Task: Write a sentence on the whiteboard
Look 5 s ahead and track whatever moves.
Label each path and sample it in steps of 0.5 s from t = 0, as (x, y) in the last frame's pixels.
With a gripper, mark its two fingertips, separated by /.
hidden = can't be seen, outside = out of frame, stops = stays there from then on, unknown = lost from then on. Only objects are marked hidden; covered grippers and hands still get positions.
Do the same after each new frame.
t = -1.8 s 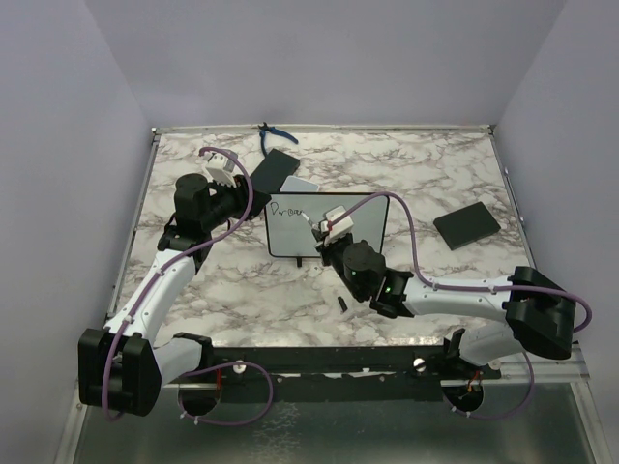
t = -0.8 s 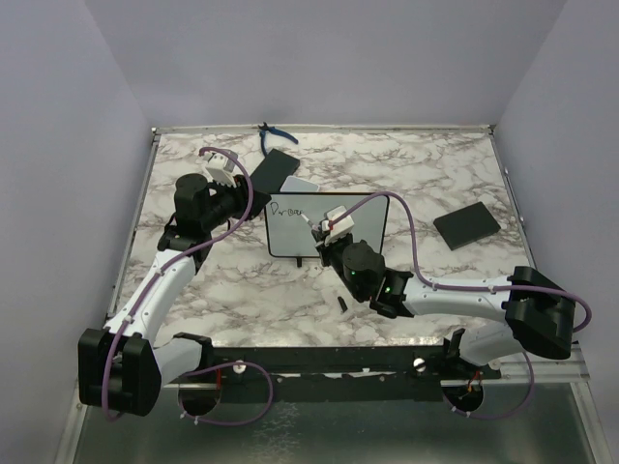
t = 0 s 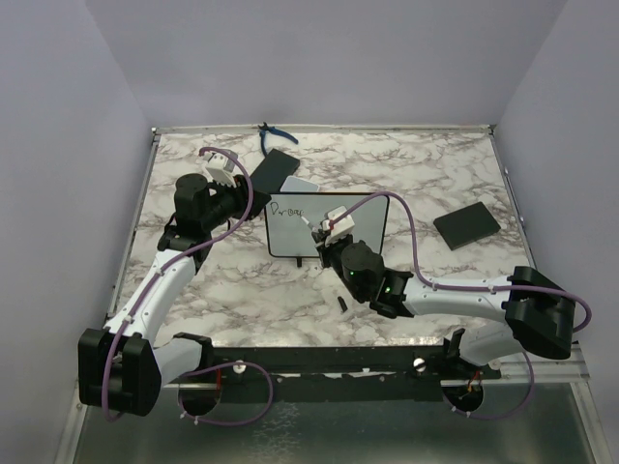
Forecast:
whiteboard marker: (315, 232) (316, 227) (317, 229) (318, 230) (319, 229) (321, 228) (323, 230) (324, 232) (329, 231) stops
robot's right gripper: (315, 230)/(318, 229) (316, 225)/(318, 224) (318, 226)/(320, 225) (318, 229)/(320, 228) (318, 228)/(320, 227) (320, 224)/(322, 223) (323, 227)/(325, 226) (323, 230)/(326, 229) (330, 230)/(332, 229) stops

